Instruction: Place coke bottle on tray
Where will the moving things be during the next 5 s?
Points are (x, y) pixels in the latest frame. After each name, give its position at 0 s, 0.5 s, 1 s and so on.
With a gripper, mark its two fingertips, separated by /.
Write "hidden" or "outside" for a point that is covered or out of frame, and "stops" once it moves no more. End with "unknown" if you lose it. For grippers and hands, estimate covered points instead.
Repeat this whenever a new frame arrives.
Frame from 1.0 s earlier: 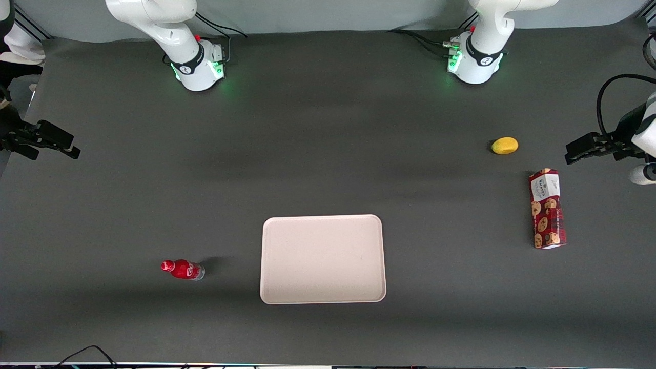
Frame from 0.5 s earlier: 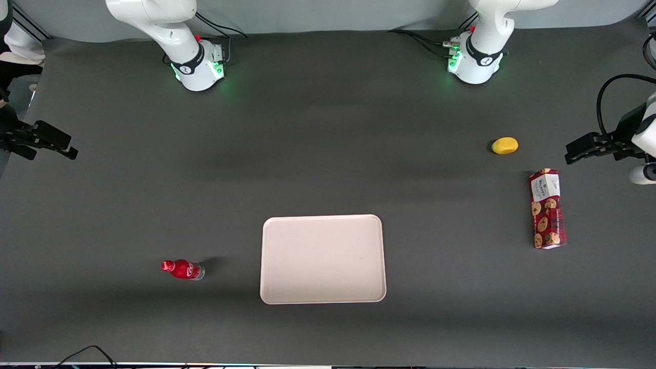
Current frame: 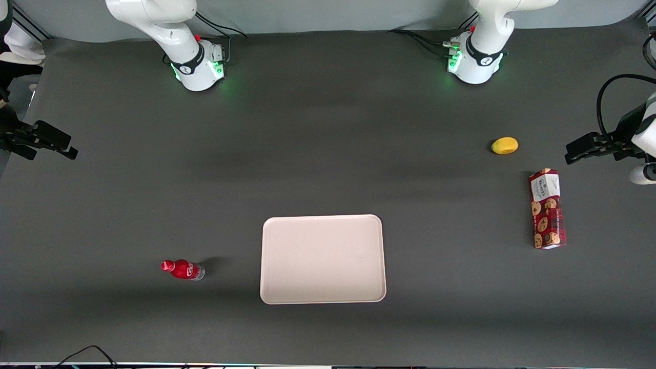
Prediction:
red coke bottle: (183, 270) (183, 270) (183, 270) (183, 270) (183, 270) (183, 270) (183, 270) (183, 270) (183, 270) (173, 263) (146, 234)
gripper: (38, 157)/(75, 156) (39, 157)/(76, 156) (69, 186)/(106, 183) (118, 237)/(152, 233) (148, 256)/(179, 251) (156, 264)/(186, 260) (158, 267)/(188, 263) (162, 268)/(188, 264) (169, 267)/(180, 265) (163, 265)/(175, 263) (127, 234)/(140, 231)

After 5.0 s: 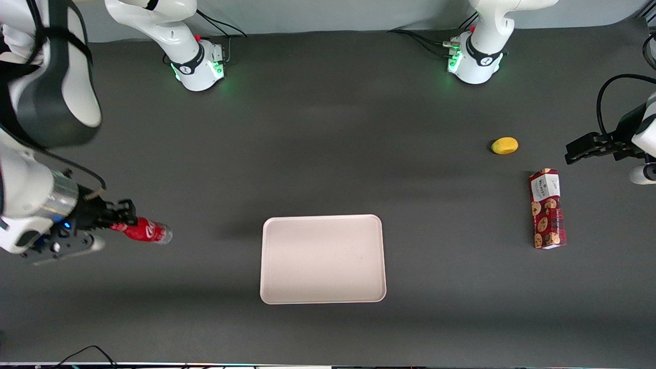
red coke bottle: (144, 231) (144, 211) (226, 219) (251, 248) (263, 260) stops
gripper: (124, 229)/(138, 226) (118, 205)/(133, 201) (212, 212)/(226, 209) (239, 248)/(252, 246) (253, 257)/(264, 255) (256, 259)/(267, 257) (248, 259)/(273, 255) (242, 260)/(273, 255) (165, 207)/(205, 200) (85, 169)/(122, 168) (45, 173)/(80, 175)

